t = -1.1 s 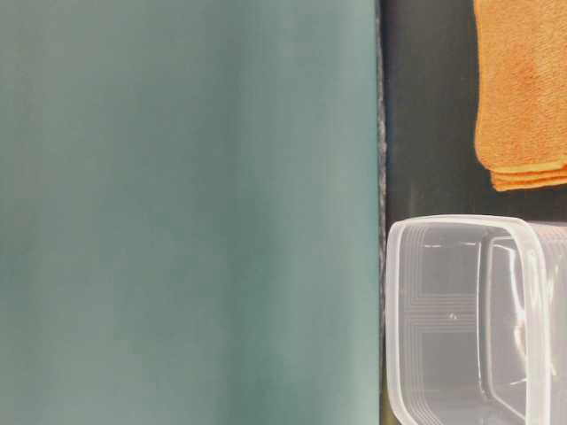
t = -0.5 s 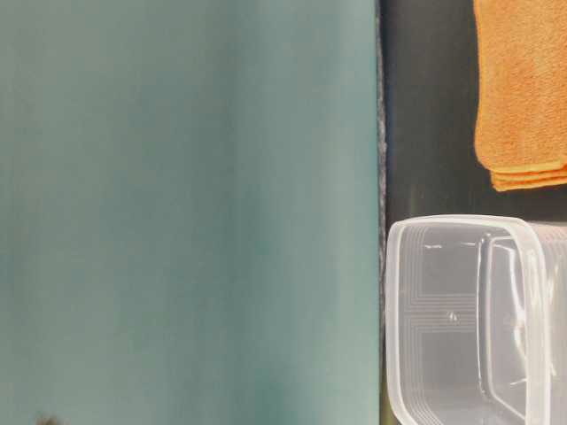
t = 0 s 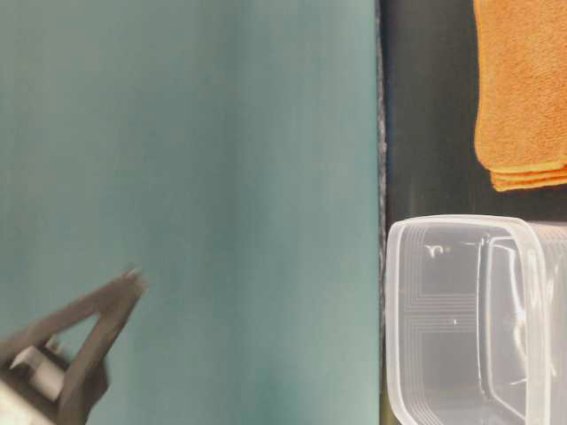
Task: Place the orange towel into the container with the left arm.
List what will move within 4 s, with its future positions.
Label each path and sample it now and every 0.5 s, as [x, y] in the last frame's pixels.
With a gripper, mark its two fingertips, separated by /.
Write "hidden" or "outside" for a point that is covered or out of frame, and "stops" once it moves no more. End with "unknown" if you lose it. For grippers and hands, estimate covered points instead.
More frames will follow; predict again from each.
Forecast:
orange towel: [523, 93] [523, 93] [523, 92] [523, 92] [424, 116] [258, 159] [280, 265] [396, 319] [489, 321]
robot gripper: [135, 271]/[145, 284] [284, 110]/[290, 120] [405, 63]/[409, 75] [519, 47]/[521, 61] [441, 89]/[444, 102] [230, 171]/[238, 181] [247, 283]/[256, 292] [299, 333]/[318, 357] [317, 333]/[349, 371]

